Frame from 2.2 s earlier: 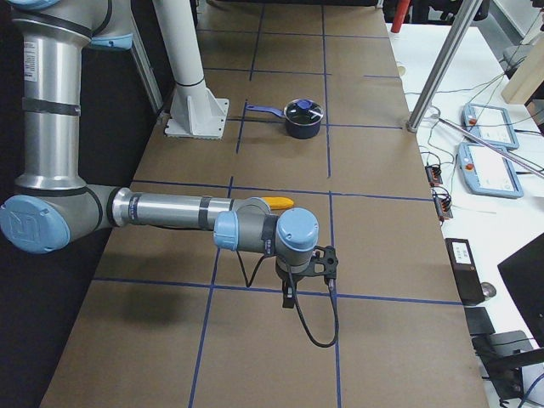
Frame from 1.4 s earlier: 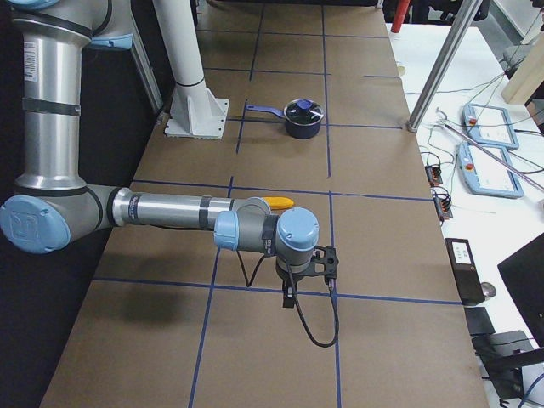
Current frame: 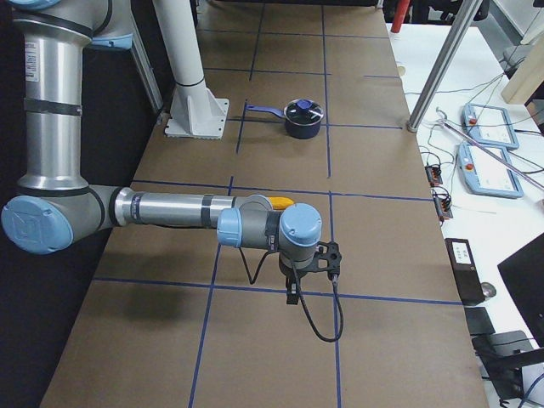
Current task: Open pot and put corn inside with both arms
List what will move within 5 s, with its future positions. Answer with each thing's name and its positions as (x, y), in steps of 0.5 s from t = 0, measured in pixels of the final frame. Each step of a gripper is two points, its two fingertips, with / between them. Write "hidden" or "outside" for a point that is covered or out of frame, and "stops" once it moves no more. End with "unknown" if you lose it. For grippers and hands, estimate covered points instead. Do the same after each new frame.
glass lid with blue knob: (303, 110) (303, 110) (303, 110) (303, 110) (303, 110) (303, 110) (303, 110) (303, 110) (303, 110) (303, 104) (303, 94)
robot's left gripper: outside (298, 4)/(297, 11) (292, 39)/(292, 49) (294, 65)/(297, 76) (296, 86)/(299, 98) (297, 94)/(300, 106) (299, 98)/(302, 111) (300, 100)/(303, 112) (301, 104)/(303, 113) (301, 102)/(304, 110) (300, 92)/(302, 100)
robot's right gripper: (292, 266)/(291, 297) (293, 265)/(292, 296) (300, 255)/(300, 286) (302, 253)/(302, 284) (303, 252)/(303, 282) (303, 251)/(304, 282) (304, 250)/(305, 281) (305, 250)/(305, 281) (305, 250)/(306, 280) (307, 248)/(308, 279) (316, 236)/(315, 266)

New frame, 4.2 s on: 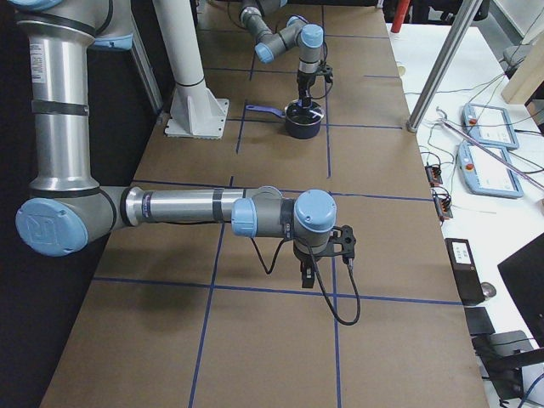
glass lid with blue knob: (303, 110) (303, 101) (303, 91) (304, 81) (305, 73) (306, 64) (306, 69) (306, 75) (306, 78) (304, 79) (302, 80)
robot's left gripper: (301, 104)/(303, 112) (302, 100)/(304, 108) (300, 88)/(302, 95) (301, 70)/(303, 77) (303, 60)/(304, 67) (303, 57)/(304, 64) (303, 58)/(303, 65) (304, 67)/(304, 74) (303, 71)/(303, 78) stops
robot's right gripper: (306, 250)/(306, 280) (308, 247)/(309, 278) (317, 227)/(317, 256) (314, 200)/(312, 225) (301, 190)/(298, 212) (286, 186)/(283, 207) (277, 188)/(275, 207) (275, 191)/(273, 210) (274, 195)/(272, 214) (272, 197)/(270, 215) (272, 200)/(270, 212)

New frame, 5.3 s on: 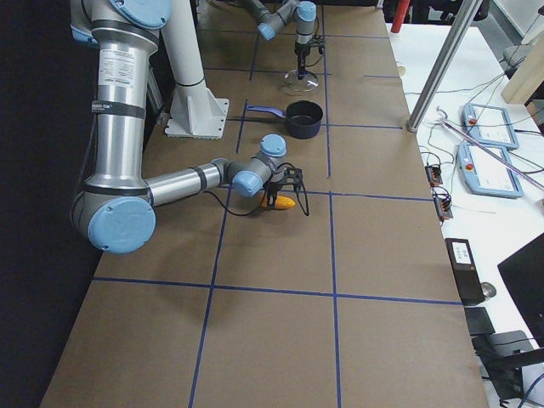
yellow corn cob: (278, 202) (284, 187) (289, 170) (293, 148) (297, 126) (300, 109) (304, 107) (303, 112) (301, 120) (302, 121) hidden
robot's left gripper: (299, 73)/(299, 80) (295, 76)/(295, 83) (294, 78)/(294, 85) (294, 78)/(294, 86) (295, 75)/(295, 85) (299, 66)/(300, 76) (302, 49)/(301, 58) (308, 29)/(306, 37) (308, 13)/(306, 21) (309, 1)/(307, 9) outside/(306, 0)
robot's right gripper: (273, 199)/(272, 207) (280, 189)/(279, 197) (286, 169)/(285, 178) (298, 138)/(298, 146) (296, 114)/(296, 121) (296, 109)/(295, 115) (300, 106)/(300, 112) (303, 102)/(303, 111) (303, 96)/(302, 111) (310, 106)/(311, 121) (328, 137)/(334, 155)

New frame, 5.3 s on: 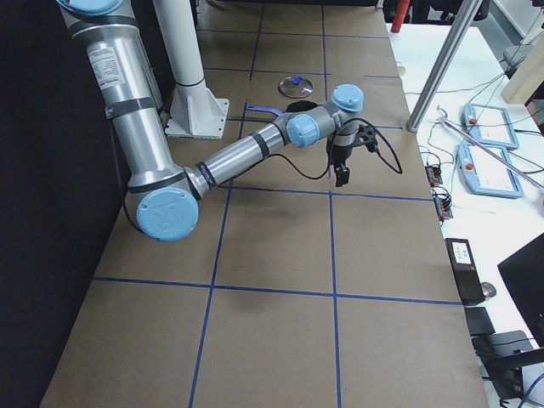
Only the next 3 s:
robot's right gripper: (331, 166)/(338, 186) (325, 216)/(333, 241) (320, 260)/(328, 291) (304, 281)/(310, 313) (305, 273)/(306, 305) (304, 266)/(303, 298) (302, 267)/(301, 299)

